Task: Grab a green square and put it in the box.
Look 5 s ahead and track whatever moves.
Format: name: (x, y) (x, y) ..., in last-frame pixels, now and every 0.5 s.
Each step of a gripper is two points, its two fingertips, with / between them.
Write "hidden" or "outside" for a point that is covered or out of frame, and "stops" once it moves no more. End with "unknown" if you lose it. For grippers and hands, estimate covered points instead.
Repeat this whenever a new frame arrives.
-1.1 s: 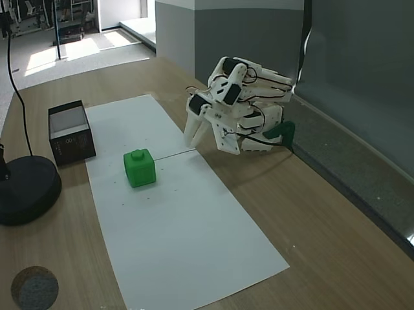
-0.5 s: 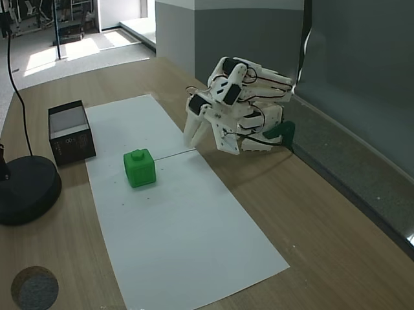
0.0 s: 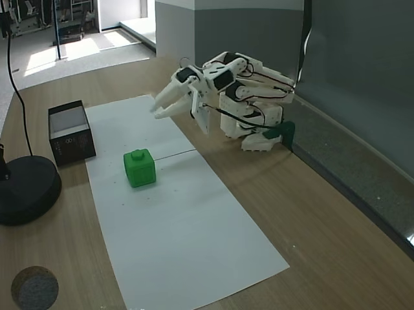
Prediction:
green cube block: (140, 169) (140, 169) (140, 169) (140, 169) (139, 166) (121, 135) (75, 66) (67, 117) (67, 123) (69, 129) (69, 129)
gripper: (155, 118)/(152, 114) (173, 119)/(150, 108) (155, 141)/(118, 146) (163, 156)/(121, 169) (154, 169)/(128, 175) (124, 139)/(108, 139) (75, 73)/(65, 64) (74, 118)/(63, 111) (79, 120)/(58, 108) (93, 75)/(91, 74) (168, 25)/(167, 23)

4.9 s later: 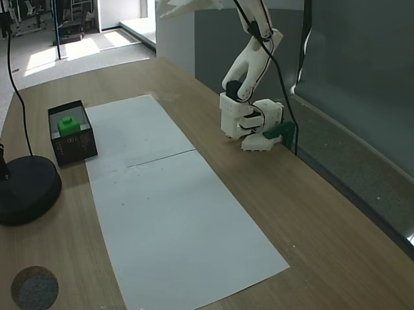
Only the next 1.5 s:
gripper: (158, 17)/(157, 16) (186, 61)/(185, 60) (168, 86)/(167, 85) (165, 140)/(164, 139)

